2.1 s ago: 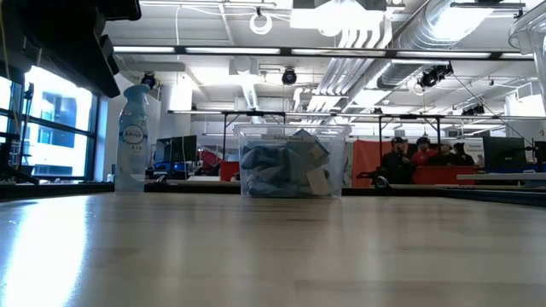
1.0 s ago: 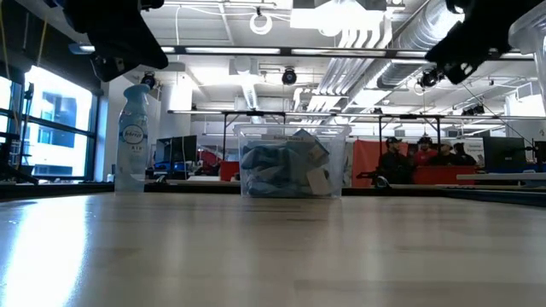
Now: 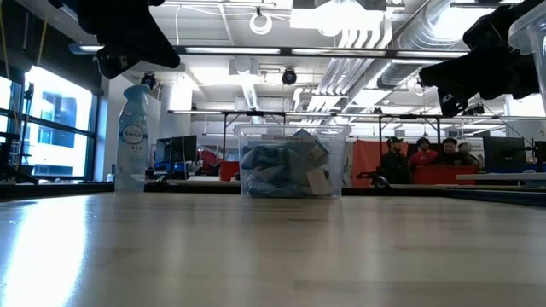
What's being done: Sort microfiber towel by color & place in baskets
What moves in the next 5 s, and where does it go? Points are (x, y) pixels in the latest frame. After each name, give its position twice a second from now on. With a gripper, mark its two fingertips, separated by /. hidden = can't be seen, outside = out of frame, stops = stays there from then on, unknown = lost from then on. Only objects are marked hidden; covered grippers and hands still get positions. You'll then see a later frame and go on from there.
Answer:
robot's left gripper: (177, 65)/(177, 65) (177, 65)/(177, 65) (177, 65)/(177, 65) (177, 65)/(177, 65) (177, 65)/(177, 65) (175, 102)/(183, 92) (103, 73)/(110, 65) outside outside outside outside
robot's right gripper: (420, 71)/(420, 71) (430, 51)/(430, 51) (435, 48)/(435, 48) (433, 71)/(433, 71) stops

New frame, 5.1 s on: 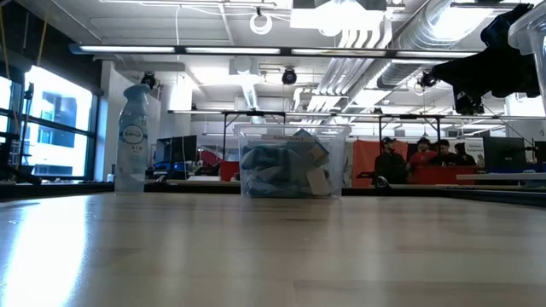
light blue microfiber towel: hidden hidden (100, 154) (239, 80) (276, 73) (284, 105) (287, 135) (286, 149) (286, 157) stops
robot's left gripper: outside outside (69, 140)/(70, 140) (239, 52)/(239, 52) (277, 44)/(277, 44) (282, 87)/(282, 87) (292, 132)/(293, 132) (284, 149)/(287, 148) (296, 159)/(299, 158) (300, 166)/(307, 164) (299, 150)/(311, 145)

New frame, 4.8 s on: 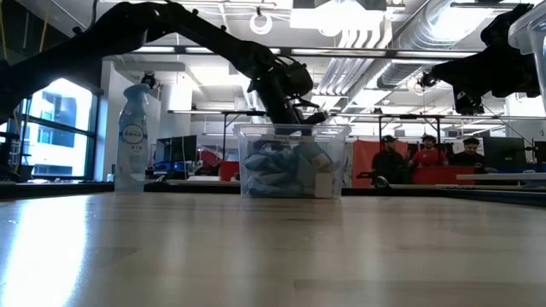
robot's left gripper: (299, 165)/(311, 161) (298, 124)/(309, 119) (313, 90)/(315, 89) (354, 61)/(354, 61) (347, 60)/(347, 60) (314, 72)/(314, 72) (238, 80)/(238, 80) (166, 83)/(166, 83) (134, 57)/(134, 57) (117, 40)/(117, 40) (128, 65)/(128, 65)

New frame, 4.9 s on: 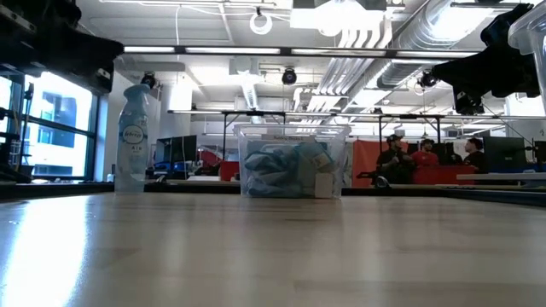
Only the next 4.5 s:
robot's left gripper: (123, 50)/(123, 50) (137, 80)/(137, 80) stops

